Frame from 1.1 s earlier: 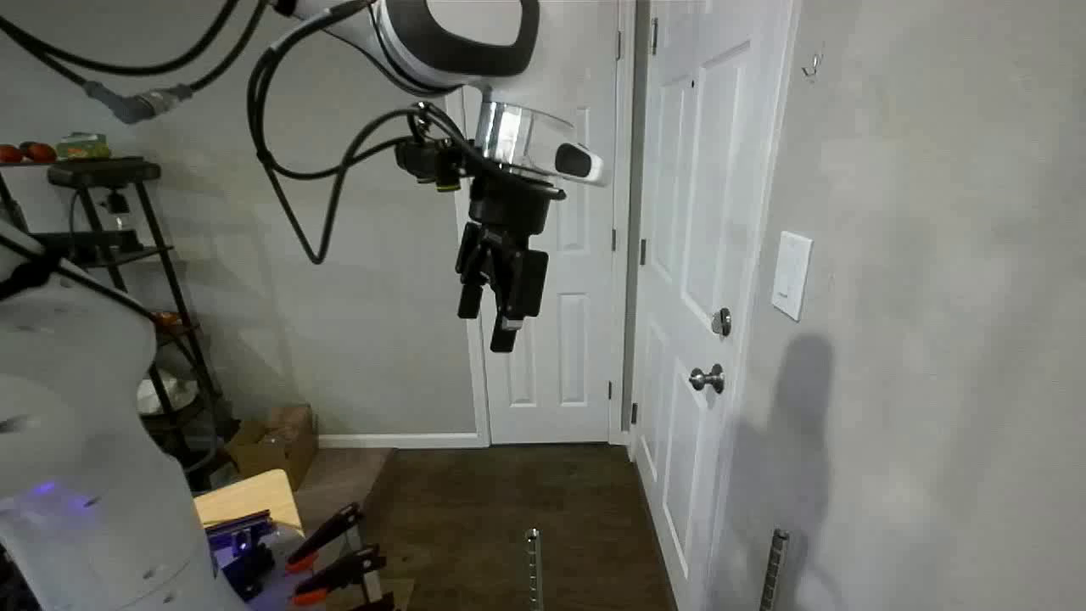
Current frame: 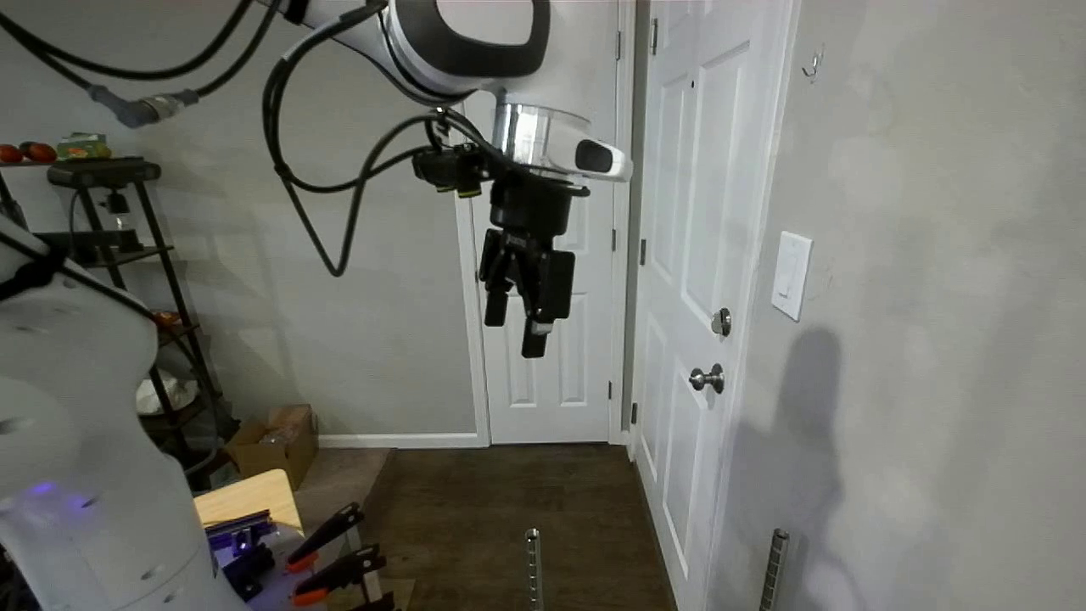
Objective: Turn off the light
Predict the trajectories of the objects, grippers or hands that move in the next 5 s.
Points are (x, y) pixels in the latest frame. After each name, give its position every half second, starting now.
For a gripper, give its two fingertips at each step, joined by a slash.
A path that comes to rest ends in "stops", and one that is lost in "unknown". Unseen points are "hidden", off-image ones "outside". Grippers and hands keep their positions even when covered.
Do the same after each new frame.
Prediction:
gripper: (531, 357)/(497, 329) (635, 346)/(592, 332) (674, 346)/(653, 342) (698, 340)/(697, 340) (716, 333)/(714, 333) (722, 330)/(720, 331) (722, 330)/(720, 331) (718, 331)/(717, 331) (728, 310)/(727, 310) (756, 306)/(756, 306) (781, 298)/(780, 298)

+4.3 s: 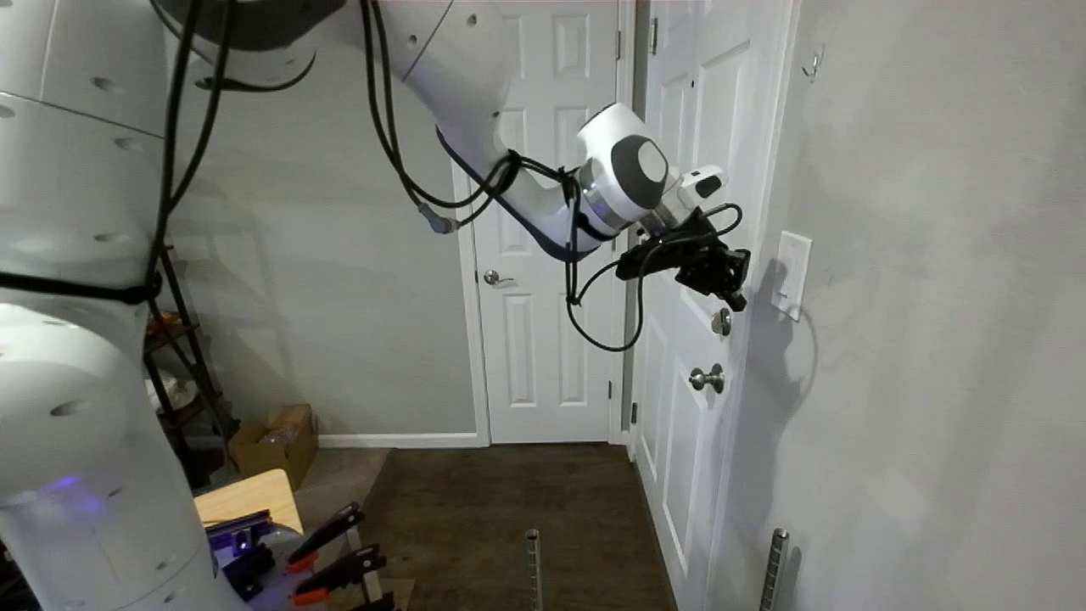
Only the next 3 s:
gripper: (741, 308)/(740, 308) (771, 304)/(770, 304) (786, 292)/(785, 293) (786, 293)/(785, 293) (775, 293)/(775, 293) (763, 290)/(763, 290) (763, 290)/(762, 290)

